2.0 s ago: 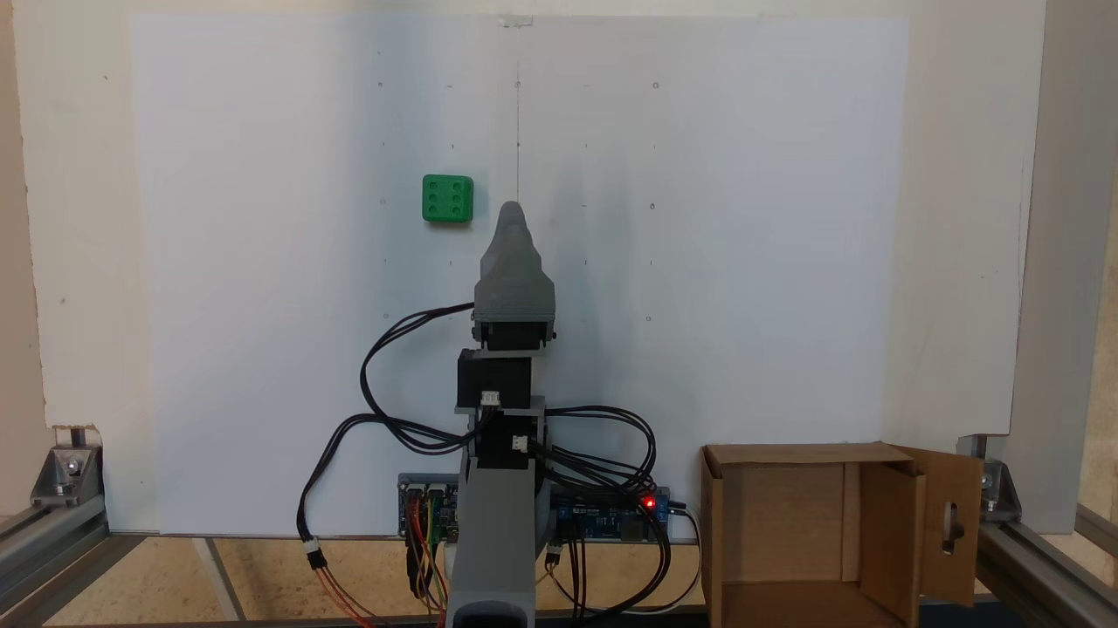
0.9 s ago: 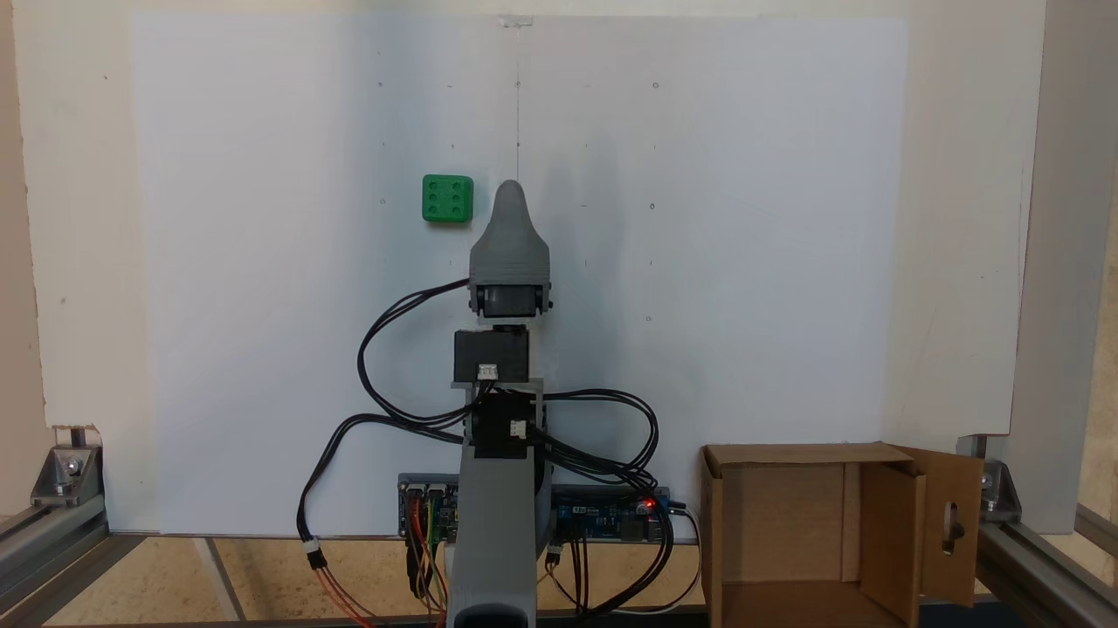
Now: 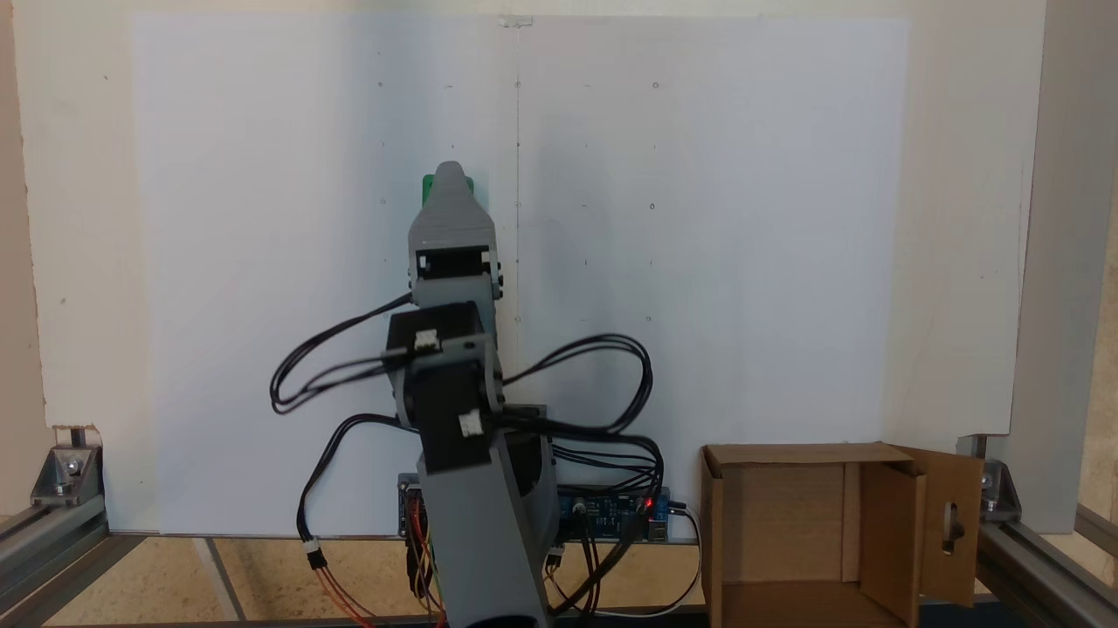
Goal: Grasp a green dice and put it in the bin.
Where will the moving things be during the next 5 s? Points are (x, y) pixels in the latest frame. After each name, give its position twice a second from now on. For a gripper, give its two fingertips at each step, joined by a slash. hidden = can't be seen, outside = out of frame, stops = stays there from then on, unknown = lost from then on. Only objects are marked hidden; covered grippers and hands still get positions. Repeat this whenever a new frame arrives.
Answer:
gripper: (450, 158)/(454, 229) (460, 178)/(452, 253) (436, 167)/(432, 241) (430, 148)/(427, 221) (436, 159)/(433, 230) (445, 159)/(439, 230) (447, 157)/(441, 227) (450, 148)/(443, 216) (454, 152)/(447, 219) stops

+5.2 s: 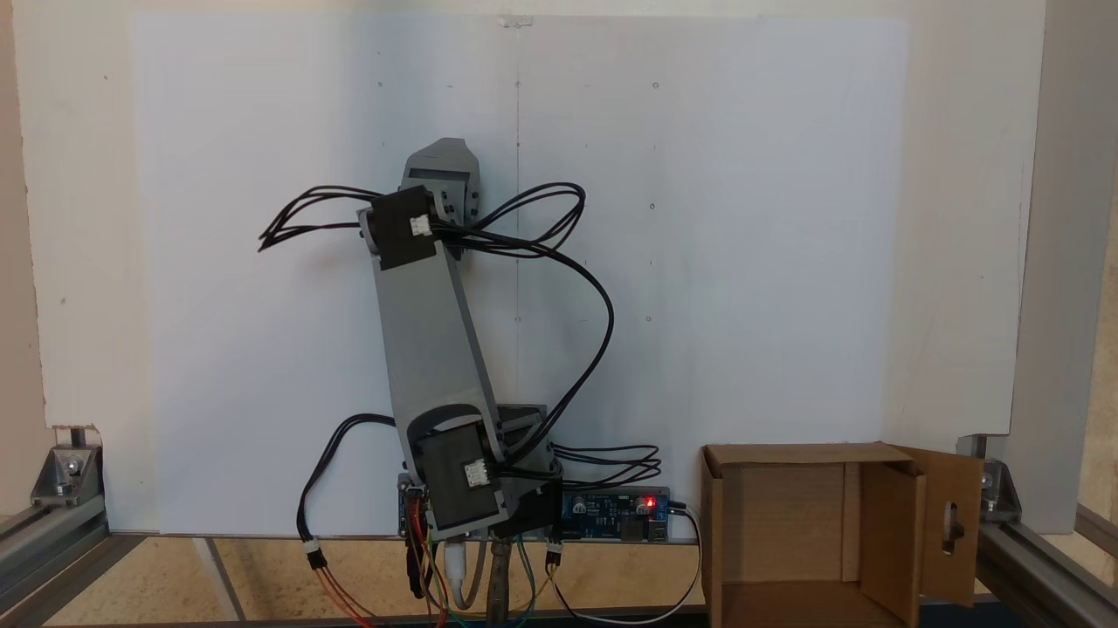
green dice: hidden hidden hidden hidden hidden (811, 438) (815, 475) (821, 526) (819, 532) stops
gripper: (458, 152)/(450, 217) (458, 163)/(452, 215) (463, 180)/(458, 212) (440, 226)/(434, 264) (570, 195)/(546, 229) (821, 322)/(786, 341) (847, 504)/(808, 509) (863, 533)/(826, 535) (875, 540)/(825, 542) (935, 400)/(854, 411) (626, 116)/(591, 186)

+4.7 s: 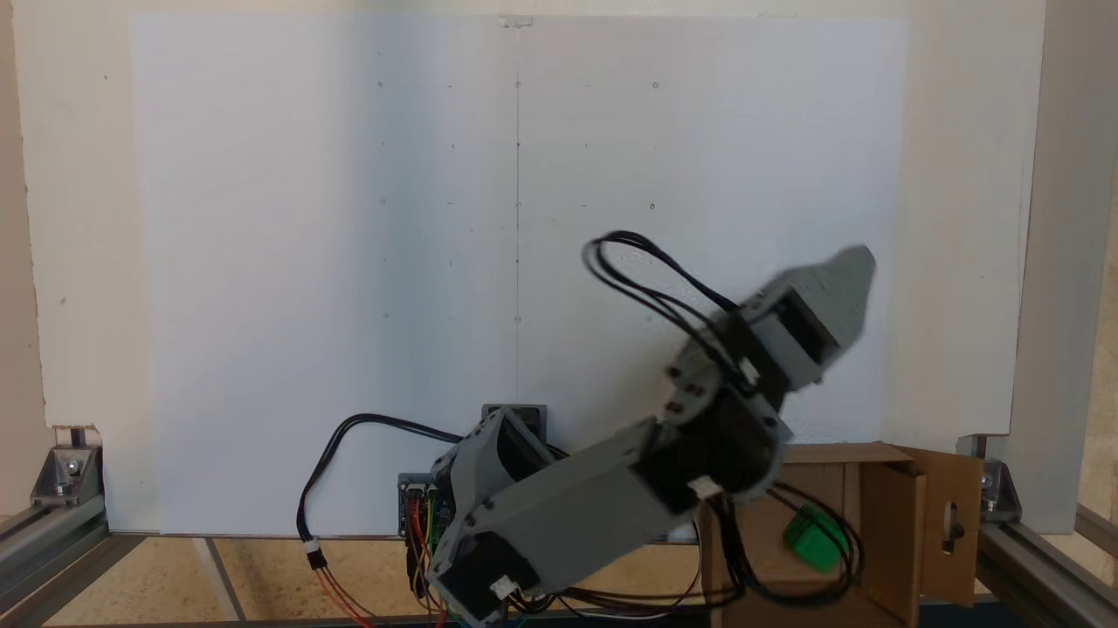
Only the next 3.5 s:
gripper: (881, 256)/(798, 293) (488, 104)/(486, 175) (520, 126)/(513, 179) (483, 150)/(483, 174) (477, 208)/(475, 190) (497, 210)/(494, 193) stops

